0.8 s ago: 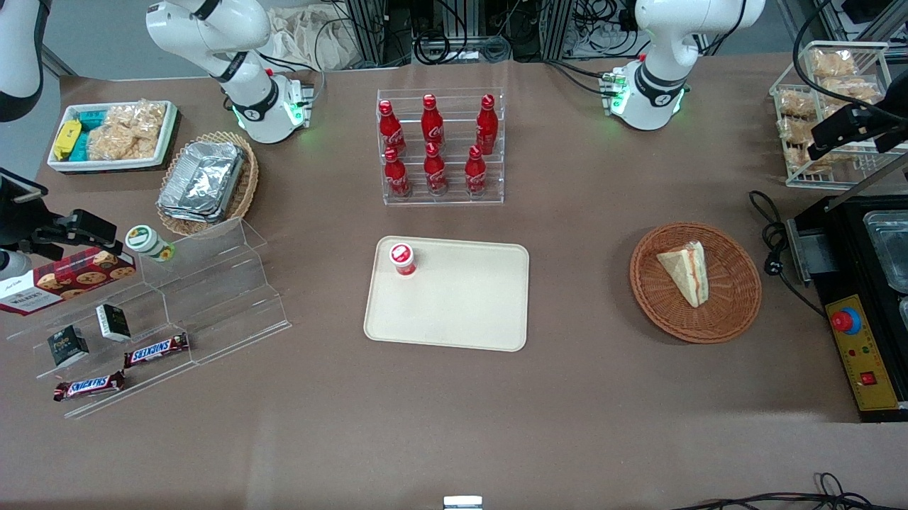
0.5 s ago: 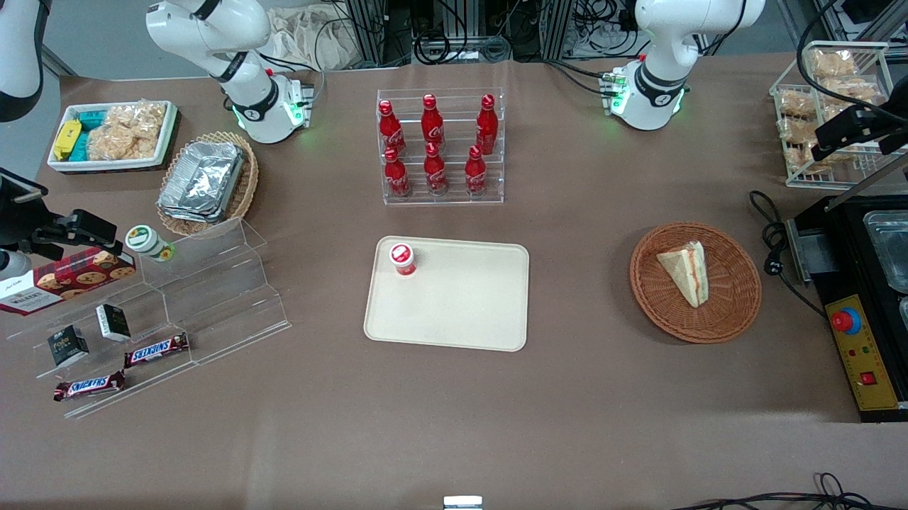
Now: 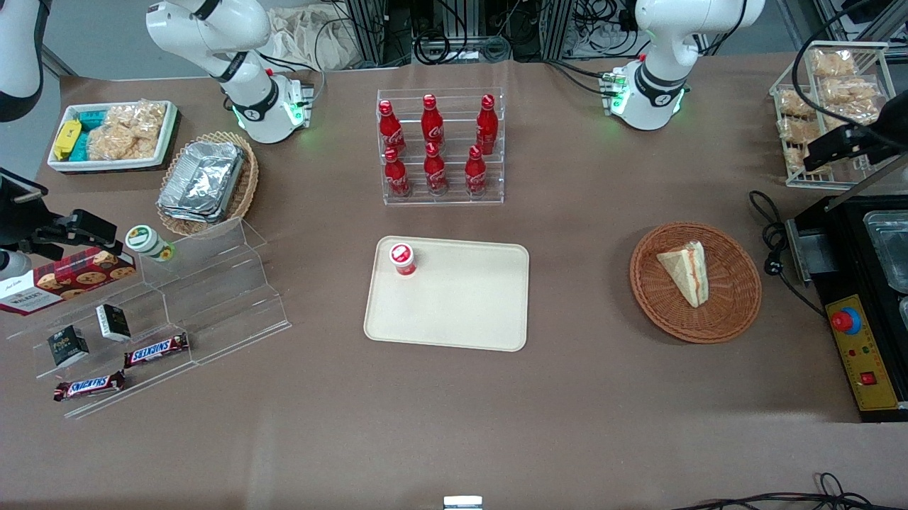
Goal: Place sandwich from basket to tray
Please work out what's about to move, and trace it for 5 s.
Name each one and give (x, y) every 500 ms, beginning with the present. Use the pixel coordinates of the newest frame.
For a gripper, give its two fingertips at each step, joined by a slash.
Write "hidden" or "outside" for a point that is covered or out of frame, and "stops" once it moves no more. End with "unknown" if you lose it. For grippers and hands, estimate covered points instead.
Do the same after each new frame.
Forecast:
wrapped triangular sandwich: (685, 271) (685, 271) (685, 271) (685, 271) (685, 271) (689, 273) (709, 274) (686, 243) (637, 233) (570, 256) hidden
gripper: (808, 174)/(864, 168) (765, 230)/(813, 221) (721, 264)/(761, 249) (683, 281)/(719, 267) (672, 277)/(706, 265) (680, 275)/(695, 270) (706, 278)/(718, 273) (713, 241)/(728, 237) (616, 220)/(631, 216) (551, 240)/(566, 238) (521, 266)/(533, 265)

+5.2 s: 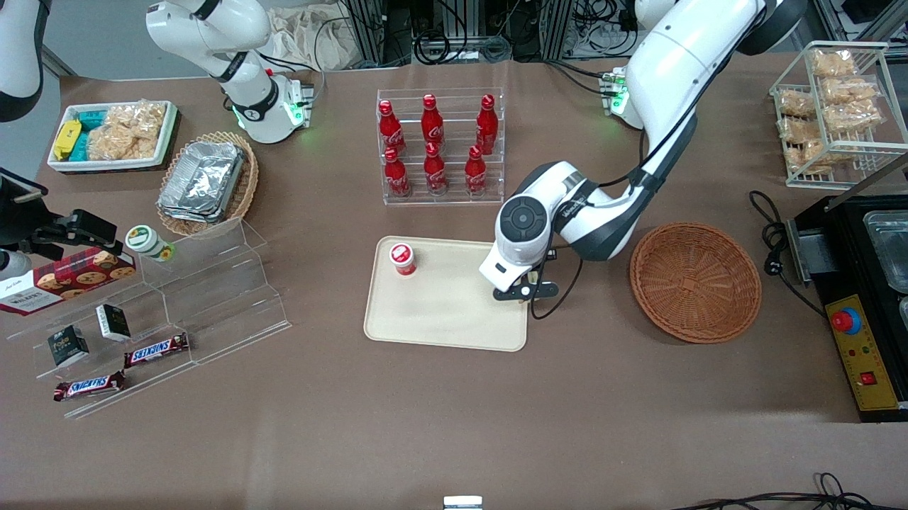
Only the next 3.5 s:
gripper: (518, 268)/(530, 267) (503, 276)/(516, 275) (490, 287)/(523, 283) (521, 297)/(563, 282) (597, 296)/(642, 276) (668, 276)/(717, 260) (749, 222)/(803, 212) (782, 175)/(839, 168)

